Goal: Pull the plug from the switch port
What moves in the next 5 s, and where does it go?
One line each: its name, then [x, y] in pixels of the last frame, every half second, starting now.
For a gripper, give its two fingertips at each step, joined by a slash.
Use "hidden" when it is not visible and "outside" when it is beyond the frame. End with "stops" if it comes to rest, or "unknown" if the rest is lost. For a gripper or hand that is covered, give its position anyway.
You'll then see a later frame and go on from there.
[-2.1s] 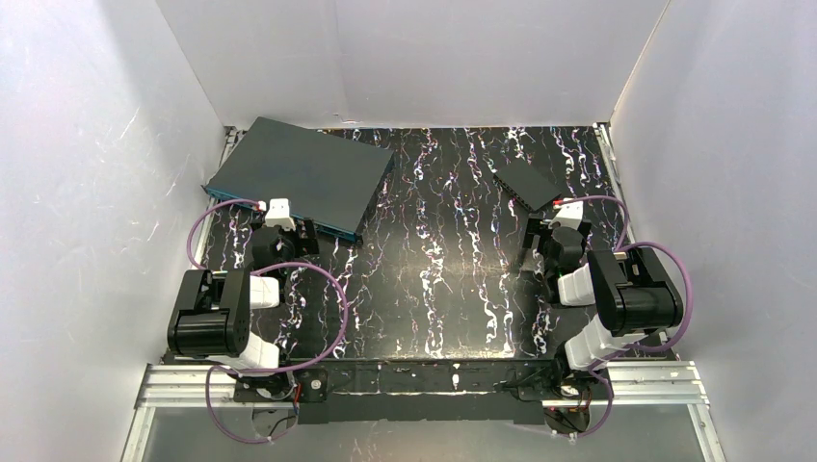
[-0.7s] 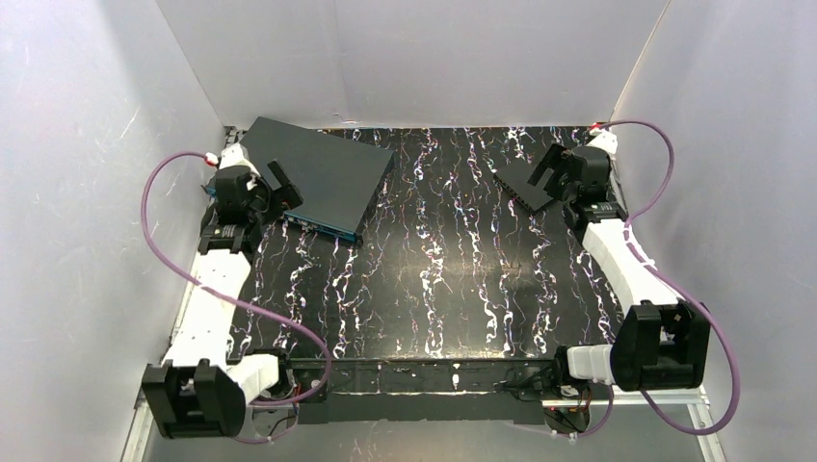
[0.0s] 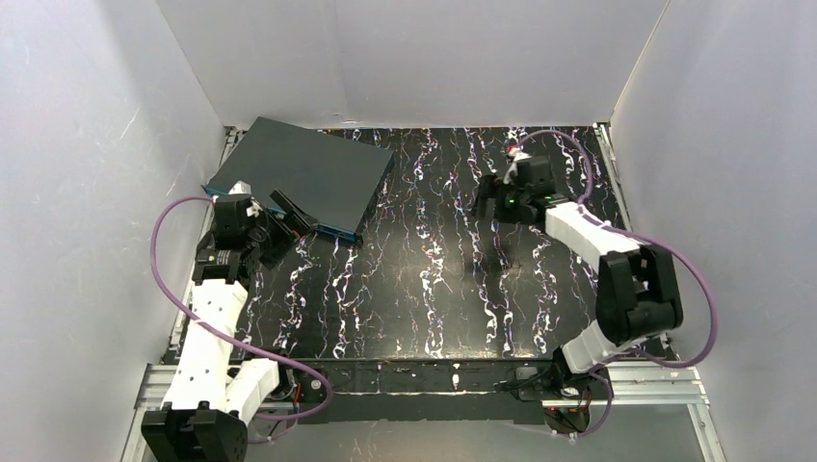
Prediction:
large dark network switch with teal front: [304, 175] [304, 175] [304, 175] [304, 175] [304, 175] [308, 179] [322, 187] [351, 205] [381, 222] [392, 228] [392, 228]
small silver plug: hidden hidden hidden hidden hidden hidden hidden [315, 251] [332, 261] [343, 267] [343, 267]
robot's left gripper: [291, 247]/[317, 220] [299, 261]/[322, 231] [295, 257]/[320, 229] [293, 259]/[319, 231] [293, 262]/[319, 234] [294, 265]/[320, 236] [294, 265]/[320, 236] [295, 261]/[321, 233] [296, 261]/[321, 233] [288, 254]/[319, 230] [272, 241]/[309, 225]
robot's right gripper: [471, 213]/[500, 217] [383, 249]/[404, 236] [352, 251]/[367, 239] [355, 243]/[357, 240] [356, 240]/[356, 240] [362, 243]/[362, 243] [379, 254]/[379, 254] [416, 272]/[416, 272] [453, 296]/[453, 296] [442, 290]/[465, 271] [454, 256]/[482, 256]

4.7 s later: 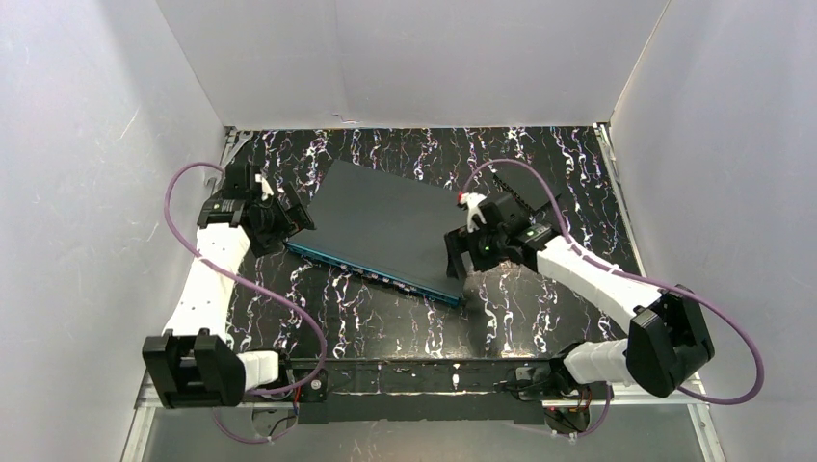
large dark network switch with teal front: [392, 228] [392, 228] [392, 228] [386, 224] [382, 221] [382, 221] [384, 220] [400, 217] [428, 211] stops
small silver plug: [343, 267] [343, 267] [343, 267] [342, 265] [341, 264] [341, 264] [343, 264] [359, 259] [394, 254] [402, 254] [402, 254]
robot's left gripper: [280, 247]/[314, 226] [277, 234]/[312, 220] [297, 241]/[325, 231] [324, 244]/[337, 236] [316, 233]/[337, 225] [282, 240]/[308, 231] [288, 243]/[308, 236] [306, 237]/[323, 231] [344, 239]/[360, 234] [334, 226]/[361, 220] [310, 262]/[342, 249]
robot's right gripper: [448, 273]/[476, 262] [456, 255]/[484, 262] [449, 248]/[471, 257] [447, 237]/[467, 247] [446, 211]/[466, 224] [441, 237]/[463, 249] [439, 240]/[461, 252] [454, 234]/[476, 248] [489, 214]/[514, 228] [488, 214]/[515, 224] [490, 241]/[518, 250]

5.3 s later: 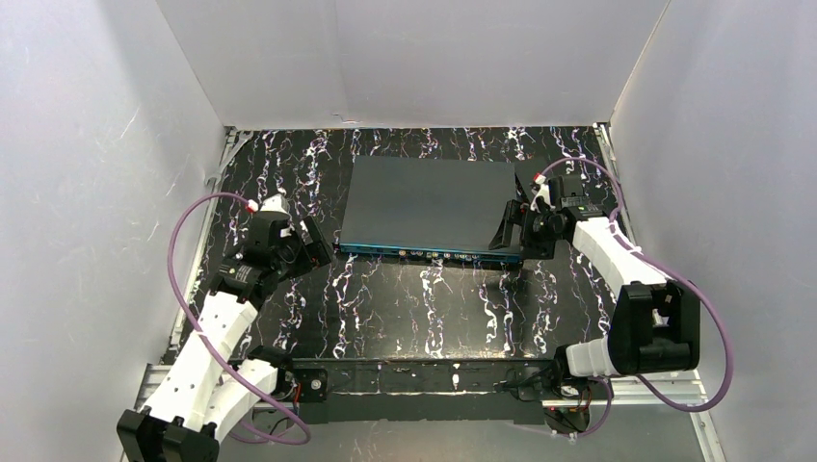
robot's left gripper: [299, 264]/[332, 251] [326, 271]/[358, 260] [365, 275]/[396, 271] [381, 261]/[410, 260] [395, 252]/[408, 253] [394, 257]/[406, 257] [396, 254]/[407, 254] [399, 253]/[404, 254] [399, 254]/[404, 254] [400, 260]/[404, 260] [399, 270]/[404, 270]

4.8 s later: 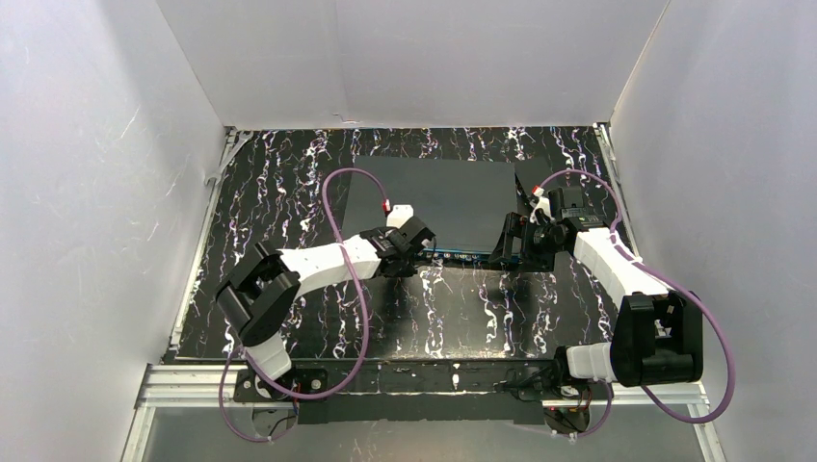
robot's left gripper: [399, 268]/[404, 268] [393, 279]/[398, 278] [386, 287]/[391, 285] [375, 296]/[380, 294] [373, 298]/[381, 295] [370, 299]/[384, 294] [382, 293]/[398, 288] [408, 273]/[428, 270] [422, 266]/[442, 265] [430, 262]/[445, 262] [432, 260]/[443, 260]

